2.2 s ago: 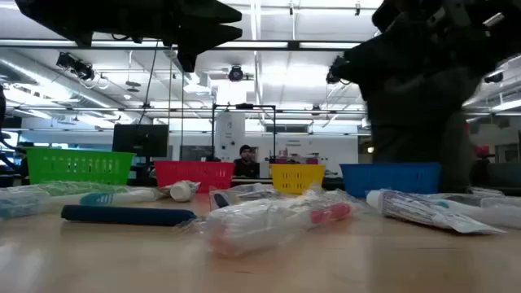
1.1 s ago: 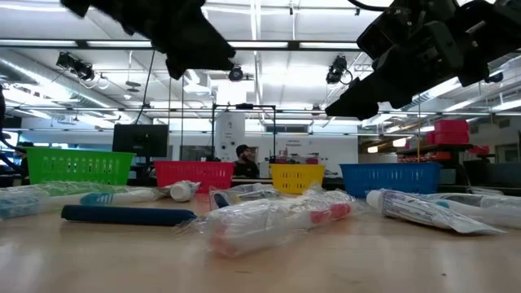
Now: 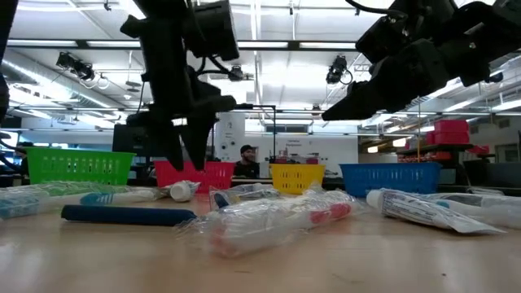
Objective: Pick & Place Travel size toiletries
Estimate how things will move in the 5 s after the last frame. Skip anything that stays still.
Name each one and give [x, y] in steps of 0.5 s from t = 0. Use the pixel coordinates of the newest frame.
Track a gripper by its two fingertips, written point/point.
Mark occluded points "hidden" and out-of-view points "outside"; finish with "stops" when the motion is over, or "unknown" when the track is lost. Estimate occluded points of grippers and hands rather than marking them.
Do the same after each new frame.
small white tube: [165, 192] [165, 192] [163, 192] [162, 180] [161, 168] [160, 155] hidden hidden hidden hidden hidden
green plastic basket: [79, 172] [79, 172] [72, 172] [71, 172] [70, 172] [69, 172] [66, 172] stops
robot's left gripper: [182, 172]/[200, 172] [172, 180]/[193, 181] [166, 191]/[187, 192] [172, 191]/[181, 192] [173, 191]/[180, 191] [163, 157]/[171, 159] [139, 101]/[147, 101] [76, 147]/[86, 150] [74, 174]/[84, 177] [83, 172]/[95, 176] [104, 151]/[118, 154]
robot's right gripper: [335, 110]/[324, 117] [337, 114]/[326, 121] [337, 113]/[326, 121] [336, 113]/[327, 121] [337, 113]/[326, 121] [336, 113]/[327, 121] [337, 114]/[327, 123] [338, 115]/[328, 124] [338, 115]/[328, 124] [339, 115]/[327, 124] [342, 119]/[329, 128]

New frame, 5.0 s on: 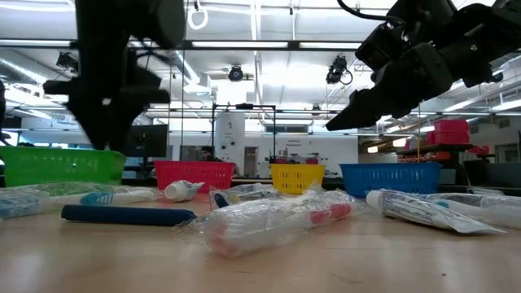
wrapped blue and white toothbrush: [78, 199] [78, 199] [79, 198] [79, 197] [85, 185] [112, 135] [139, 85] [167, 64] [198, 85] [194, 85] [194, 101]
robot's left gripper: [104, 151]/[118, 154] [154, 117]/[168, 110] [87, 148]/[104, 140] [68, 184]/[84, 183] [33, 215]/[47, 219] [39, 202]/[42, 203] [115, 67]/[117, 67] [172, 78]/[174, 78] [185, 90]/[185, 90] [184, 84]/[185, 85] [189, 105]/[190, 105]
robot's right gripper: [342, 119]/[329, 128] [369, 126]/[348, 136] [367, 117]/[344, 131] [356, 115]/[340, 129] [357, 122]/[340, 136] [355, 124]/[339, 136] [356, 123]/[339, 136] [352, 124]/[339, 136] [352, 126]/[343, 140] [377, 128]/[362, 148] [385, 107]/[368, 130]

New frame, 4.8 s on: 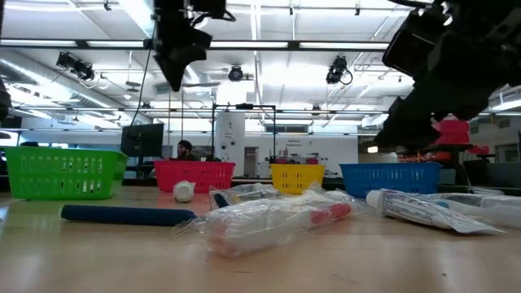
wrapped blue and white toothbrush: [186, 86] [206, 124] [205, 155] hidden hidden hidden hidden hidden hidden hidden hidden
robot's left gripper: [174, 91]/[175, 92] [196, 134]/[197, 134] [196, 168]/[197, 169] [195, 164]/[201, 165] [213, 111]/[219, 108] [219, 89]/[223, 83] [215, 76]/[219, 70] stops
robot's right gripper: [396, 117]/[376, 141] [372, 103]/[359, 126] [365, 100]/[353, 125] [365, 99]/[353, 126] [367, 102]/[352, 123] [357, 103]/[345, 119] [352, 111]/[335, 121] [318, 103]/[303, 111] [281, 187]/[260, 177] [288, 189]/[263, 183] [290, 205]/[271, 198]

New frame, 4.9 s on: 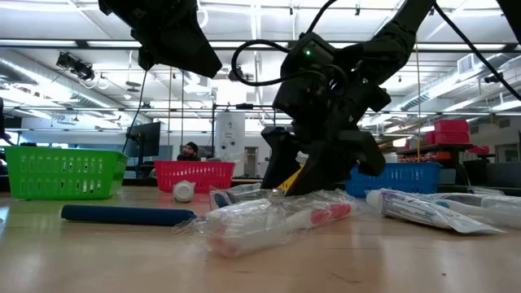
small plastic-wrapped toiletry: [293, 198] [293, 198] [293, 198] [293, 198] [293, 198] [294, 191] [304, 125] [296, 151] hidden hidden hidden
robot's right gripper: [287, 202]/[266, 193] [284, 200]/[272, 195] [292, 167]/[271, 156] [295, 197]/[278, 188] [291, 202]/[283, 198] [294, 191]/[291, 191] [304, 126]/[304, 125] [294, 151]/[296, 151] [293, 174]/[299, 174] [309, 140]/[313, 141] [421, 97]/[423, 105]

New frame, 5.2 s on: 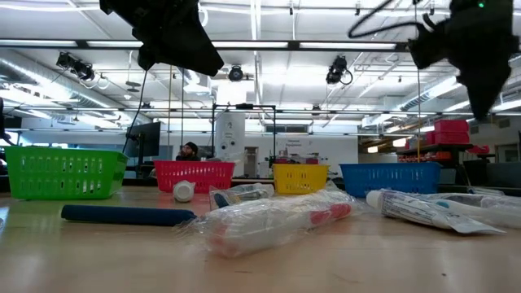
dark-handled razor: [471, 192] [471, 192] [473, 192] [476, 193] [472, 160] [426, 123] [372, 136] [383, 165] hidden hidden hidden
robot's left gripper: [217, 73]/[223, 67] [217, 73]/[223, 67] [217, 73]/[222, 67] [217, 73]/[222, 67] [217, 73]/[223, 67] [218, 73]/[223, 66] [218, 72]/[223, 66] [221, 68]/[227, 61] [221, 68]/[227, 61] [221, 69]/[227, 61] [221, 86]/[228, 75]
robot's right gripper: [479, 114]/[481, 119] [474, 174]/[485, 175] [461, 202]/[474, 202] [473, 203]/[477, 203] [502, 182]/[504, 181] [395, 109]/[395, 109] [378, 146]/[378, 146] [390, 173]/[391, 172] [353, 132]/[355, 134] [355, 117]/[354, 124] [331, 101]/[332, 107]

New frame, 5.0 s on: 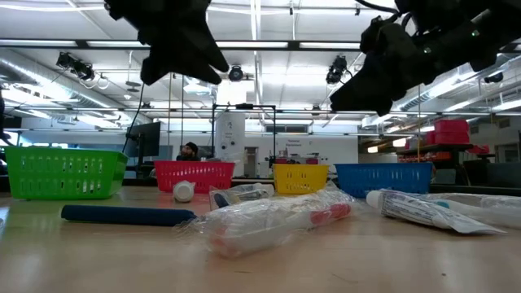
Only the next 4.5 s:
robot's left gripper: [221, 83]/[228, 72] [198, 151]/[215, 139] [174, 184]/[196, 177] [175, 187]/[197, 179] [220, 156]/[231, 149] [194, 175]/[209, 172] [184, 203]/[196, 203] [205, 152]/[202, 149] [207, 170]/[172, 179] [205, 197]/[169, 209]
robot's right gripper: [331, 100]/[332, 107] [332, 101]/[332, 107] [331, 101]/[332, 107] [331, 101]/[332, 107] [331, 101]/[332, 107] [332, 102]/[332, 107] [332, 102]/[332, 108] [332, 103]/[333, 109] [334, 106]/[334, 111] [335, 111]/[335, 116]

